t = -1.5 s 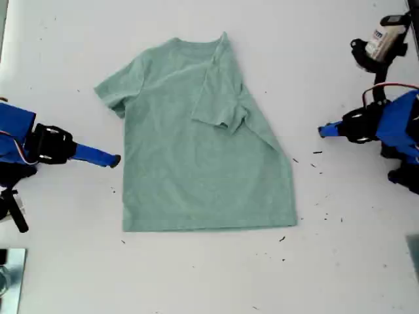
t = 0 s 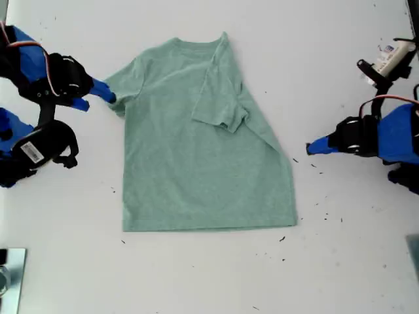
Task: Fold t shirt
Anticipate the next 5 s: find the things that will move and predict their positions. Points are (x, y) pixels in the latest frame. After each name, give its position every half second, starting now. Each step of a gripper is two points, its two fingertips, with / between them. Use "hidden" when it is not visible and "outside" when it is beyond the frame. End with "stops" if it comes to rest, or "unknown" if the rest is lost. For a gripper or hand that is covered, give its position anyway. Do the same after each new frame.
green t-shirt: (198, 142) (198, 142) (198, 142) (199, 143) (201, 147) (203, 150) stops
robot's left gripper: (98, 106)/(112, 102) (101, 93)/(121, 85) (98, 92)/(118, 84) (111, 105)/(116, 104) (126, 78)/(127, 78) (195, 109)/(196, 109) (193, 101)/(208, 102) (131, 117)/(132, 117) (112, 143)/(112, 143) stops
robot's right gripper: (313, 149)/(311, 149) (313, 151)/(311, 151) (313, 155)/(311, 155) (315, 157)/(314, 157) (315, 157)/(314, 157) (315, 159)/(314, 158) (315, 159)/(314, 159) (315, 159)/(314, 159) (329, 153)/(323, 153) (312, 158)/(284, 167) (301, 182)/(277, 190)

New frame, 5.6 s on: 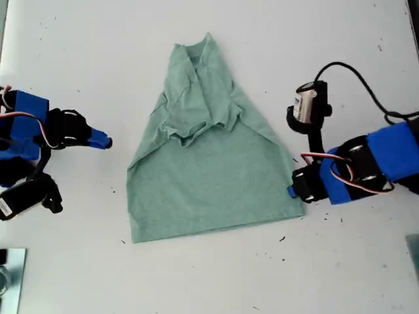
green t-shirt: (209, 153) (215, 156) (211, 156) (209, 156) (209, 156) (209, 156) (209, 156) (209, 156) (209, 156) (204, 158) (196, 162)
robot's left gripper: (112, 145)/(112, 145) (112, 147)/(112, 147) (112, 149)/(112, 149) (112, 151)/(112, 151) (112, 150)/(112, 150) (111, 152)/(111, 152) (102, 185)/(102, 185) (117, 206)/(142, 207) (137, 213)/(154, 214) (139, 214)/(140, 214) (146, 208)/(147, 209)
robot's right gripper: (301, 190)/(299, 190) (296, 188)/(294, 189) (264, 199)/(262, 201) (252, 204)/(250, 205) (299, 172)/(286, 178) (328, 159)/(326, 159) stops

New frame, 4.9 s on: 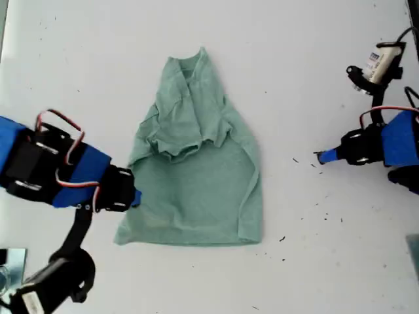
green t-shirt: (194, 162) (210, 159) (208, 159) (208, 159) (208, 159) (208, 159) (208, 159) (208, 162) (206, 175) (203, 202) (194, 163)
robot's left gripper: (135, 206)/(135, 206) (214, 213)/(218, 214) (199, 197)/(214, 202) (123, 174)/(123, 174) (111, 175)/(111, 175) (158, 221)/(177, 225) (176, 230)/(197, 237) (181, 235)/(192, 238) (185, 248)/(186, 248) (172, 281)/(172, 282) (176, 192)/(177, 192)
robot's right gripper: (328, 157)/(326, 158) (328, 157)/(326, 158) (328, 159)/(326, 159) (328, 159)/(327, 159) (328, 159)/(327, 159) (298, 176)/(277, 185) (273, 199)/(249, 210) (263, 221)/(250, 228) (263, 229)/(261, 231) (269, 246)/(268, 248) (220, 144)/(218, 145)

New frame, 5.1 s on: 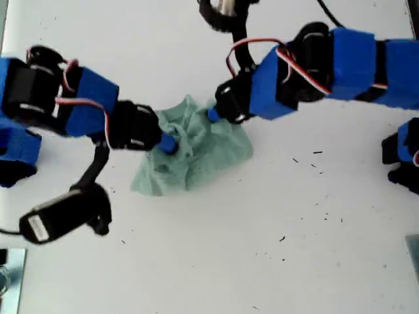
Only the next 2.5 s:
green t-shirt: (191, 148) (188, 134) (185, 120) stops
robot's left gripper: (174, 151)/(174, 151) (151, 85)/(178, 78) (114, 64)/(136, 48) (109, 122)/(109, 122) (111, 161)/(116, 158) (110, 167)/(114, 166)
robot's right gripper: (213, 112)/(211, 113) (214, 69)/(181, 90) (242, 31)/(204, 41) (313, 84)/(303, 85) (323, 134)/(321, 134) (324, 128)/(322, 129)

